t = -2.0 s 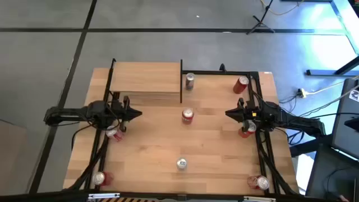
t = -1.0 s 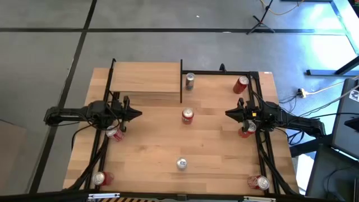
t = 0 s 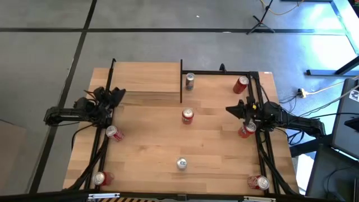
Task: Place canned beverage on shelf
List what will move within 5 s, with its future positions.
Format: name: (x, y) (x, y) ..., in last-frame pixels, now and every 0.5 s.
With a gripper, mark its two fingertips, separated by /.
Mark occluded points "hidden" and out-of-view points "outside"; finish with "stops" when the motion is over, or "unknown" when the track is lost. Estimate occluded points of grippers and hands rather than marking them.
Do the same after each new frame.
robot's left gripper: (126, 90)/(126, 90) (129, 80)/(129, 80) (161, 75)/(162, 76) (182, 79)/(185, 86) (191, 88)/(195, 98) (190, 102)/(192, 112) (190, 108)/(192, 117) (189, 109)/(190, 119) stops
robot's right gripper: (226, 108)/(226, 108) (230, 100)/(230, 99) (231, 100)/(230, 99) (230, 101)/(230, 100) (230, 101)/(230, 101) stops

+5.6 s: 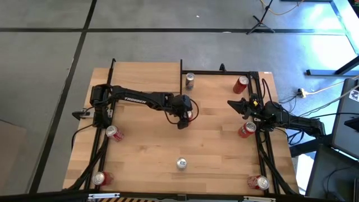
red soda can with label: (188, 117) (186, 113) (173, 99) (147, 77) (127, 65) (124, 65) stops
robot's left gripper: (187, 110)/(189, 120) (186, 107)/(189, 116) (170, 91)/(175, 99) (139, 70)/(147, 76) (122, 58)/(132, 61) (119, 60)/(128, 62) (118, 59)/(129, 62) (117, 56)/(128, 59) (143, 49)/(151, 55) (167, 76)/(171, 86) (168, 82)/(173, 93)
robot's right gripper: (228, 102)/(228, 102) (228, 102)/(227, 102) (227, 102)/(227, 102) (228, 101)/(228, 101) (228, 101)/(228, 101) (228, 101)/(228, 101) (228, 100)/(228, 100) (228, 100)/(228, 100) (230, 99)/(230, 98) (232, 106)/(232, 105) (239, 107)/(240, 106)

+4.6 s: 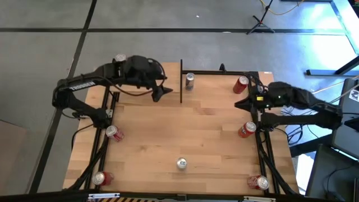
red soda can with label: (247, 130) (247, 130) (247, 130) (247, 130) (247, 130) (247, 130) (246, 131) (230, 129) (213, 128) (200, 126) (199, 127)
robot's left gripper: (168, 79)/(172, 90) (168, 83)/(173, 93) (168, 81)/(173, 92) (168, 81)/(173, 92) (168, 81)/(173, 92) (168, 80)/(173, 91) (167, 80)/(172, 91) (168, 79)/(172, 91) (166, 89)/(169, 101) (159, 113)/(159, 125) (158, 115)/(158, 128)
robot's right gripper: (235, 106)/(235, 105) (242, 110)/(243, 108) (248, 117)/(255, 109) (246, 124)/(255, 117) (246, 129)/(256, 123) (244, 131)/(254, 126) (246, 135)/(254, 129) (238, 131)/(243, 124) (220, 128)/(221, 120) (205, 129)/(205, 120) (204, 131)/(204, 120)

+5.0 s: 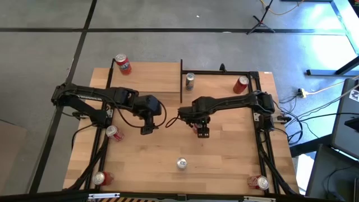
red soda can with label: (199, 127) (200, 127) (200, 127) (200, 127) (200, 126) (200, 124) (176, 111) (148, 95) (126, 82) (122, 78) (121, 78)
robot's left gripper: (158, 115)/(158, 128) (171, 114)/(173, 126) (193, 118)/(194, 130) (201, 115)/(202, 127) (202, 117)/(203, 129) (201, 118)/(203, 127) (190, 112)/(195, 119) (147, 86)/(155, 91) (121, 74)/(130, 78) (117, 73)/(126, 76) (115, 70)/(127, 74)
robot's right gripper: (204, 131)/(204, 120) (215, 129)/(216, 115) (232, 133)/(234, 119) (232, 134)/(234, 121) (231, 134)/(234, 120) (231, 134)/(234, 120) (231, 134)/(234, 120) (230, 132)/(234, 119) (229, 129)/(233, 116) (227, 127)/(232, 113) (227, 127)/(232, 114)

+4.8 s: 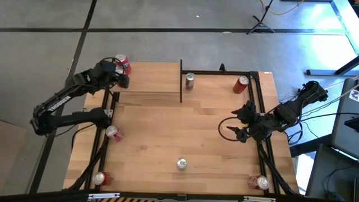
dark red soda can: (241, 85) (241, 85) (241, 85) (241, 85) (241, 85) (241, 85) (241, 85) (240, 85) (240, 86) (229, 91) (202, 100)
robot's left gripper: (116, 72)/(125, 75) (114, 67)/(126, 71) (137, 73)/(144, 80) (169, 98)/(175, 110) (178, 106)/(183, 118) (162, 94)/(165, 107) (161, 89)/(163, 104) stops
robot's right gripper: (227, 127)/(232, 113) (227, 127)/(232, 114) (228, 130)/(232, 116) (229, 132)/(232, 119) (226, 111)/(234, 100) (231, 88)/(242, 81) (235, 81)/(247, 77) (238, 81)/(249, 77) (236, 85)/(246, 81) (228, 89)/(234, 85) (201, 100)/(205, 93)

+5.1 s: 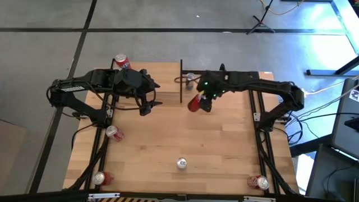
dark red soda can: (196, 102) (187, 111) (188, 112) (188, 113) (188, 113) (188, 113) (189, 113) (189, 114) (186, 111) (171, 94) (150, 76)
robot's left gripper: (160, 87)/(162, 102) (160, 88)/(162, 102) (160, 87)/(163, 102) (162, 87)/(165, 101) (176, 93)/(179, 107) (188, 101)/(193, 112) (189, 102)/(193, 113) (189, 105)/(192, 115) (189, 104)/(192, 112) (170, 84)/(173, 93) (146, 64)/(150, 72)
robot's right gripper: (199, 103)/(201, 96) (189, 112)/(190, 104) (188, 114)/(189, 105) (189, 110)/(191, 100) (214, 100)/(216, 89) (224, 105)/(226, 94) (225, 106)/(226, 95) (224, 106)/(226, 95) (224, 106)/(226, 95) (219, 104)/(221, 93) (205, 100)/(208, 90)

